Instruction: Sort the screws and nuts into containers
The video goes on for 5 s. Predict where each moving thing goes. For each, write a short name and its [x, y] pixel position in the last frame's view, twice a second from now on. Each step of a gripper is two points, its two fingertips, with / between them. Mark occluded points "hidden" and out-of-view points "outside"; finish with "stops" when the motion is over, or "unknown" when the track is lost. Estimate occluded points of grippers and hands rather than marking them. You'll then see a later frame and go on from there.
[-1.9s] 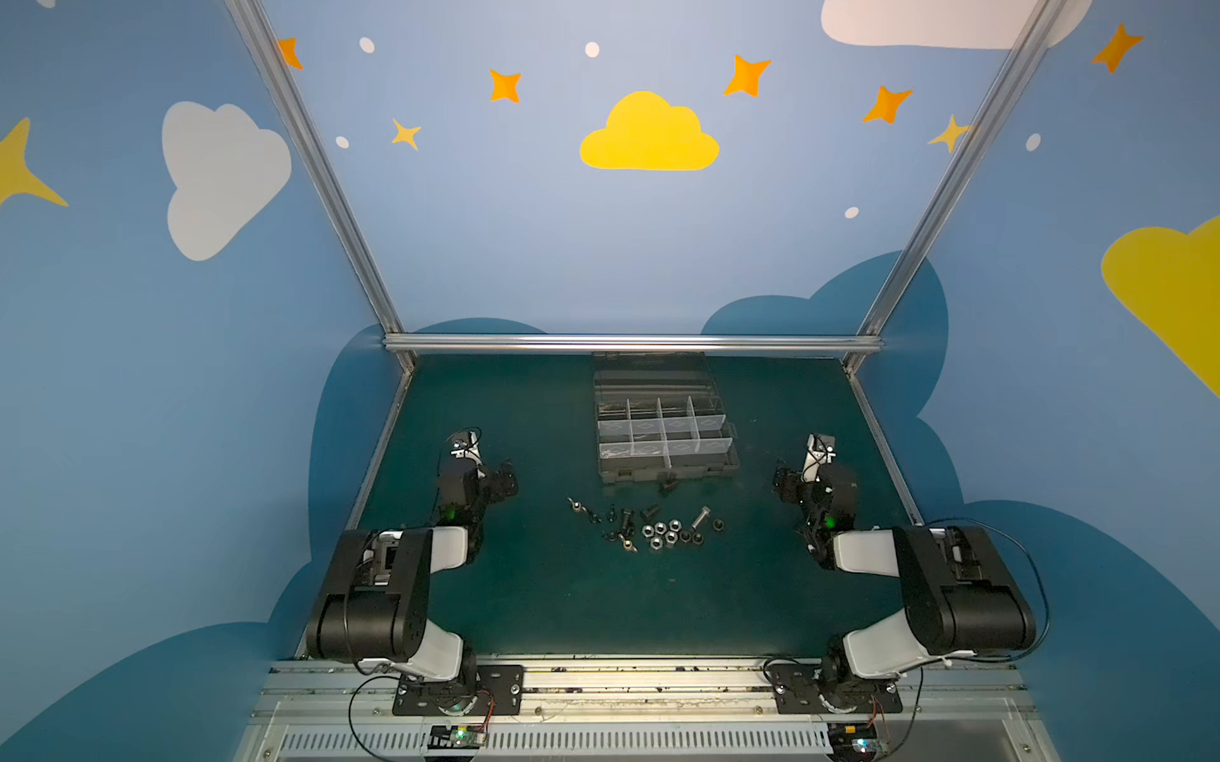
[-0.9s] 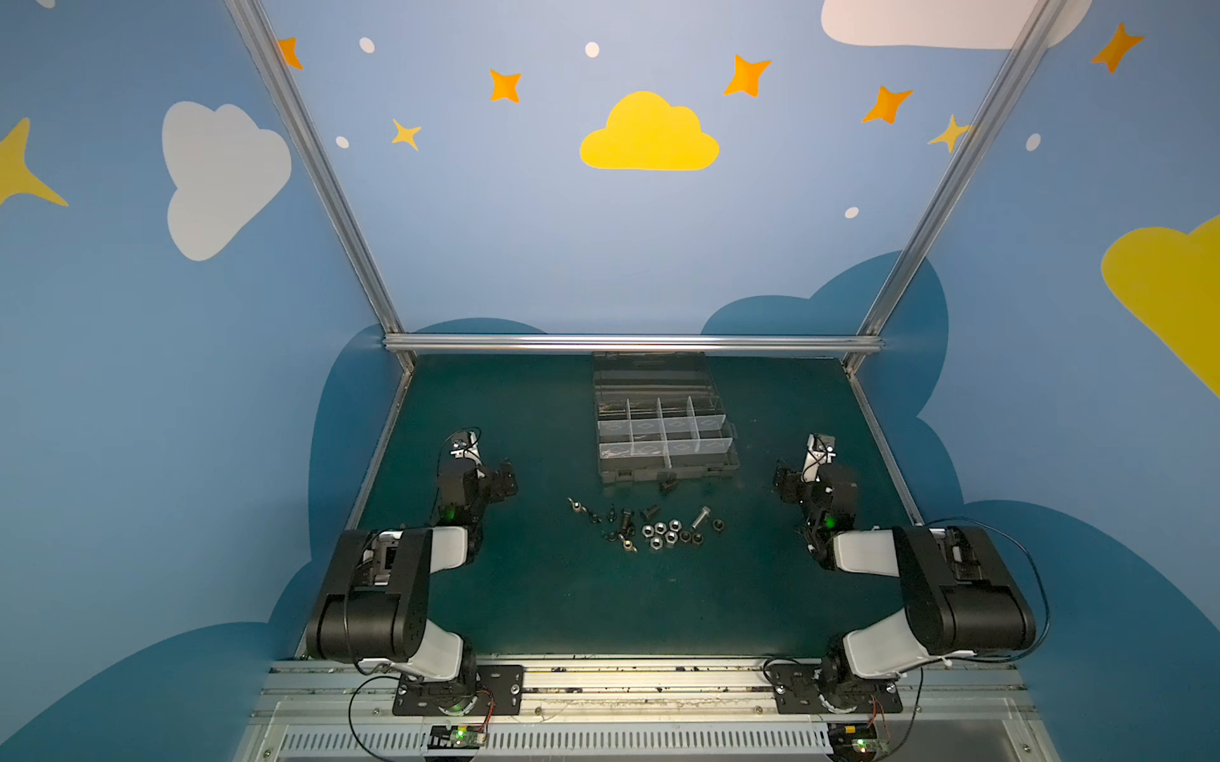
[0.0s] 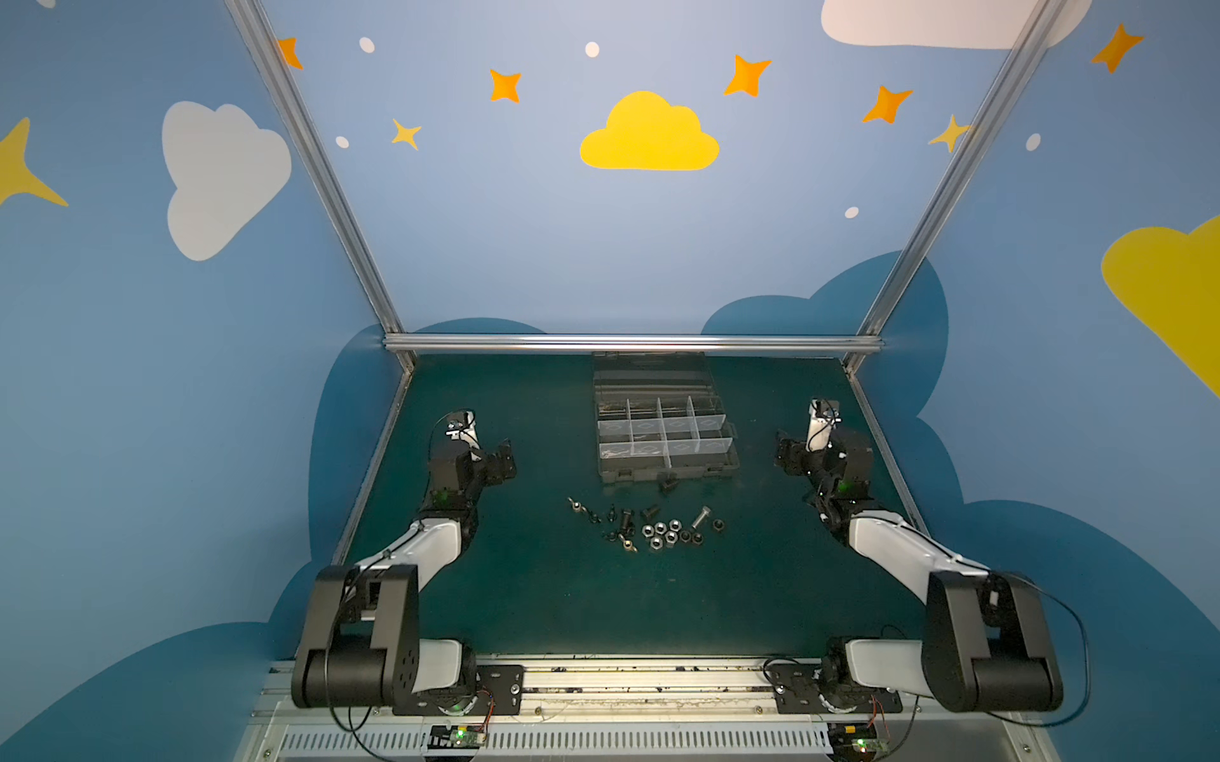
left gripper: [509, 446]/[515, 472] [511, 451]/[517, 476] [519, 458]/[525, 480] [512, 464]/[520, 484] [507, 470]/[514, 489] [515, 474]/[517, 491] stops
right gripper: [782, 442]/[780, 465] [726, 434]/[732, 457] [643, 471]/[660, 490] [586, 494]/[607, 512] [568, 498]/[590, 518] [568, 499]/[587, 516] [569, 499]/[584, 516] stops

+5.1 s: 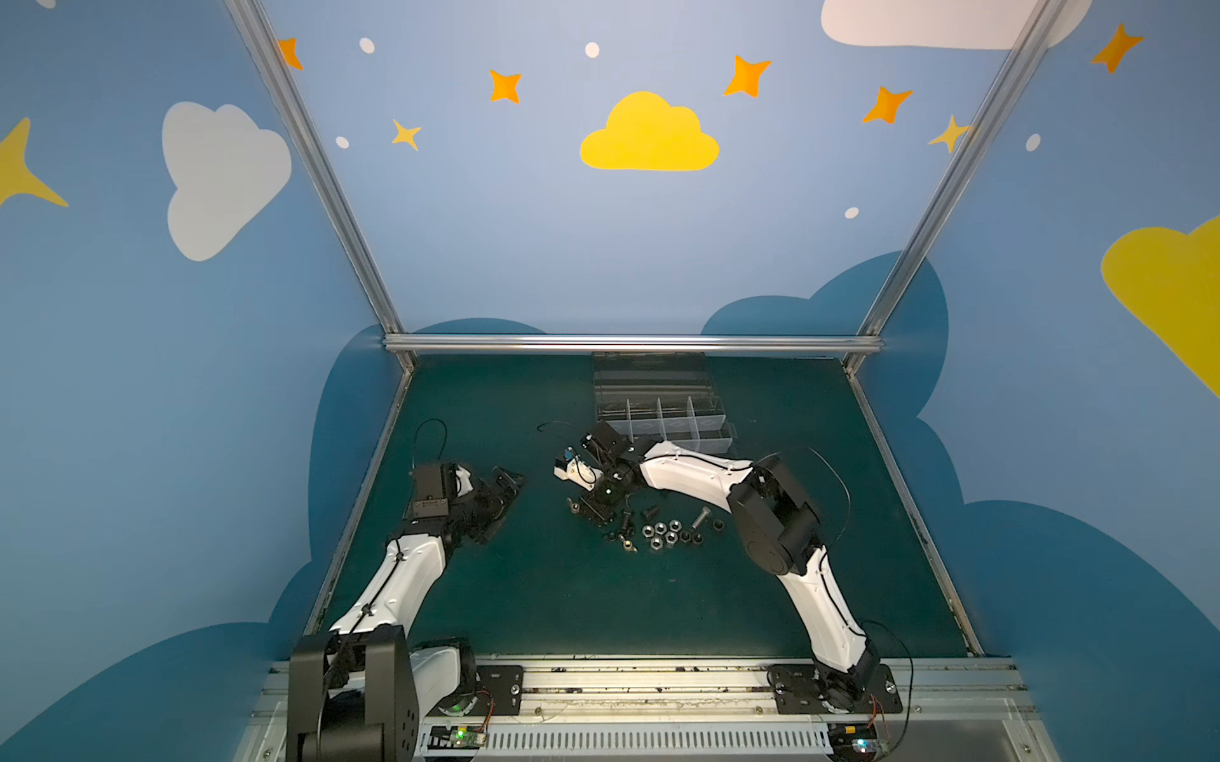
silver wing nut: [576, 505] [574, 505] [580, 494] [604, 451] [630, 423] [626, 432] [622, 440] [618, 447] stops
left gripper: [520, 474]/[515, 495] [520, 474]/[515, 495] [521, 474]/[515, 495] [523, 471]/[514, 495] [527, 470]/[514, 503] [534, 467]/[519, 501] [540, 465]/[525, 500] [545, 464]/[529, 500] stops
right gripper: [574, 501]/[578, 511] [574, 501]/[578, 511] [580, 490]/[584, 500] [603, 448]/[607, 457] [628, 418]/[634, 428] [623, 425]/[632, 435] [619, 431]/[629, 442] [617, 444]/[629, 457] [619, 468]/[635, 484] [615, 517]/[633, 535] [613, 543]/[631, 561]

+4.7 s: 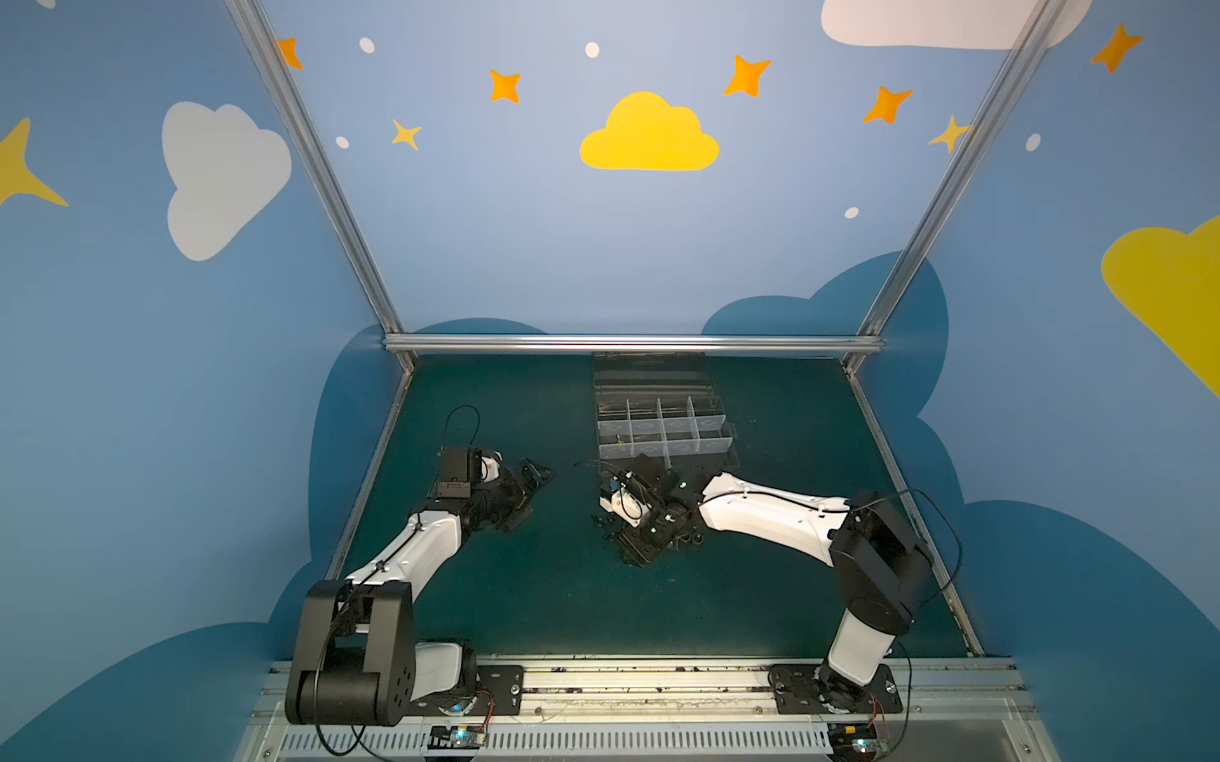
right gripper: [612, 543]/[631, 562] [614, 542]/[631, 560] [616, 542]/[631, 558] [618, 541]/[631, 556] [621, 543]/[629, 552] [621, 528]/[629, 537] [625, 432]/[633, 442] [621, 421]/[627, 431] [620, 429]/[625, 438] [616, 431]/[627, 444] [613, 437]/[628, 451]

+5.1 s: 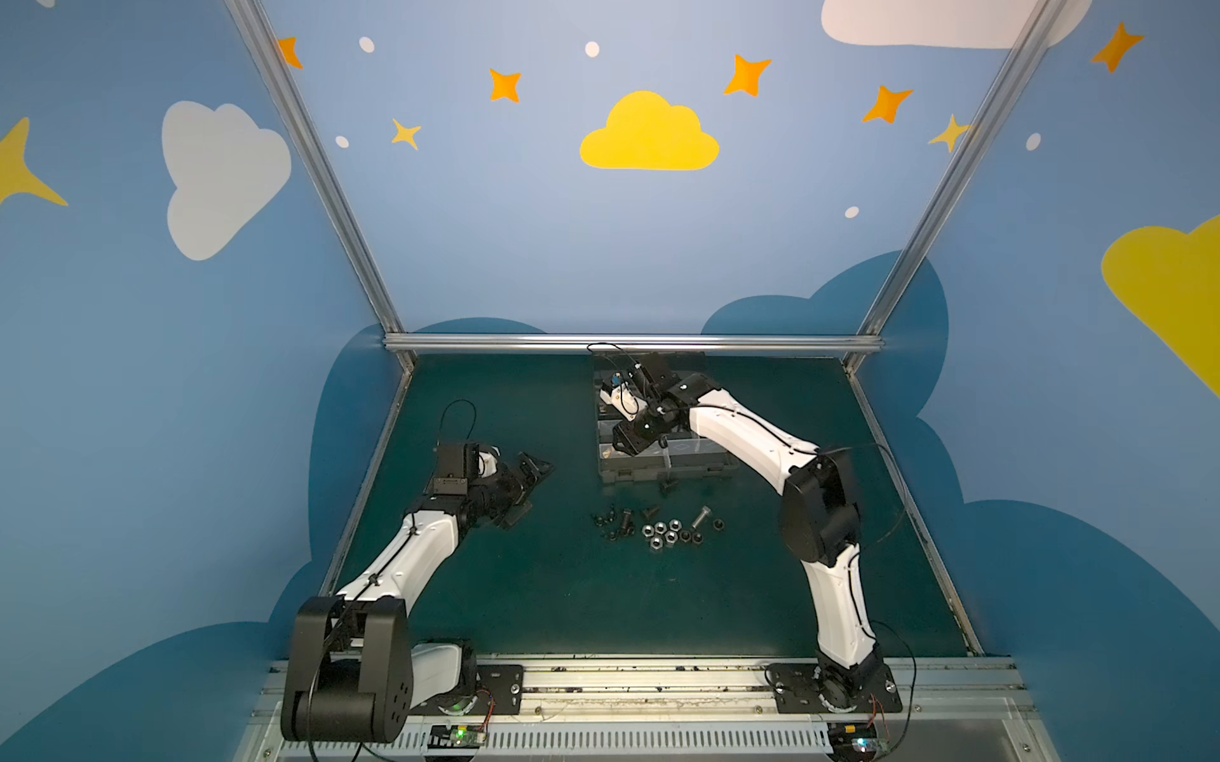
black wing nut: [597, 520] [597, 520] [597, 520] [597, 520] [597, 520] [597, 520] [597, 520] [595, 520] [595, 520] [605, 487] [627, 454]
left gripper: [549, 465]/[532, 503] [548, 466]/[529, 504] [540, 468]/[523, 506] [532, 473]/[517, 514] stops
right gripper: [612, 438]/[627, 453] [606, 480]/[623, 496] [596, 504]/[612, 519] [588, 512]/[603, 527] [583, 514]/[598, 530] [582, 514]/[597, 529] [585, 515]/[596, 527] [588, 516]/[595, 526] [591, 516]/[596, 524] [602, 483]/[607, 490] [623, 451]/[629, 458]

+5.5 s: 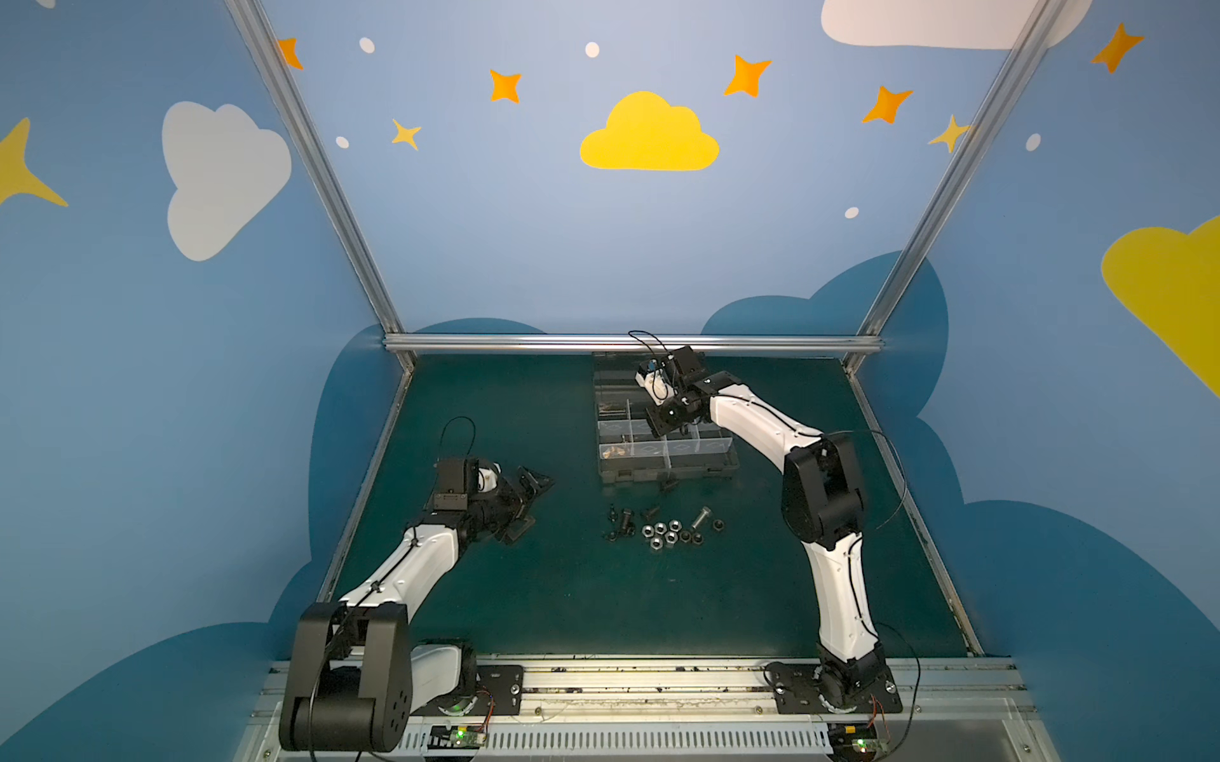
black wing nut: [650, 425] [650, 432] [648, 443] [646, 450] hidden hidden hidden hidden hidden hidden hidden
right gripper: [646, 421]/[652, 429] [644, 427]/[654, 436] [643, 423]/[655, 435] [636, 451]/[651, 466] [616, 502]/[633, 519] [599, 515]/[615, 531] [600, 523]/[615, 538] [600, 530]/[614, 545] [599, 527]/[611, 541] [597, 522]/[608, 533] [598, 517]/[610, 530]

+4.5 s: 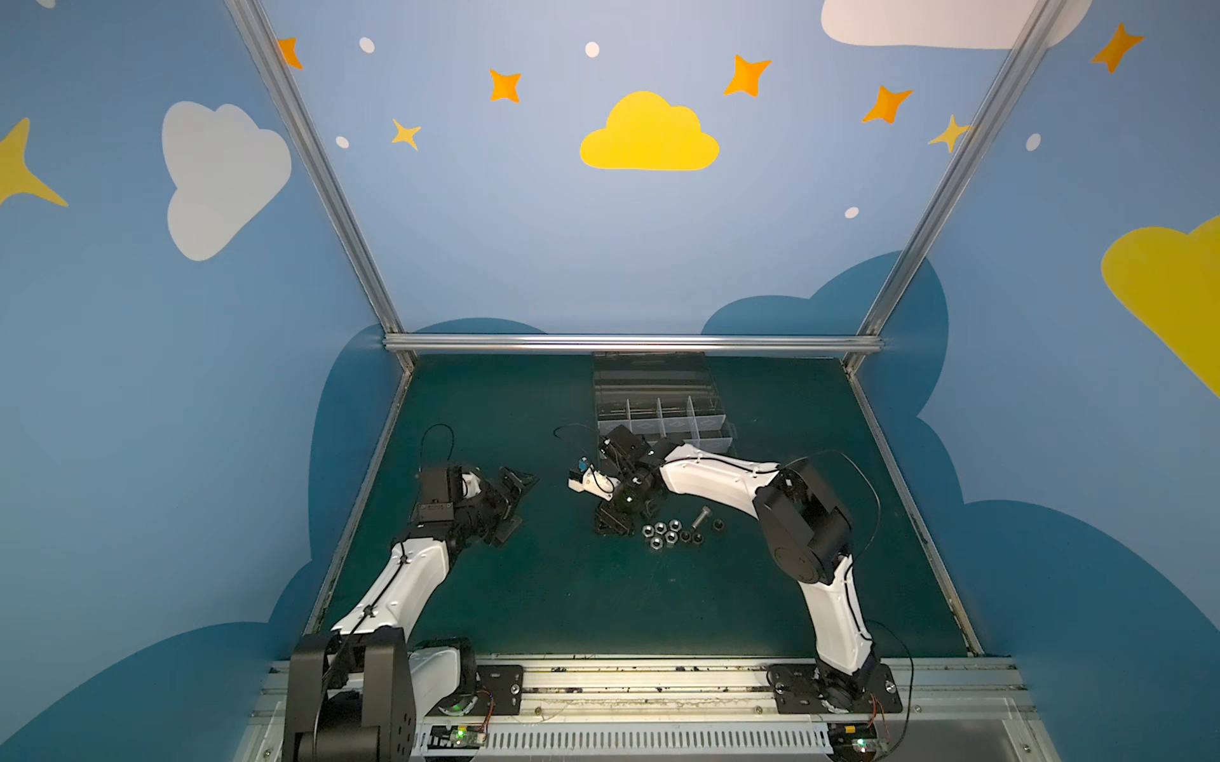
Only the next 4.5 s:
black wing nut: [606, 528] [605, 526] [604, 524] [604, 524] [604, 524] [603, 524] [599, 524] [621, 474] [650, 413] [652, 427]
right gripper: [597, 522]/[608, 533] [598, 517]/[610, 530] [599, 512]/[612, 526] [599, 514]/[610, 527] [599, 519]/[607, 531] [599, 520]/[606, 529] [599, 518]/[604, 526] [620, 469]/[625, 478] [648, 408]/[654, 417] [648, 421]/[654, 431]

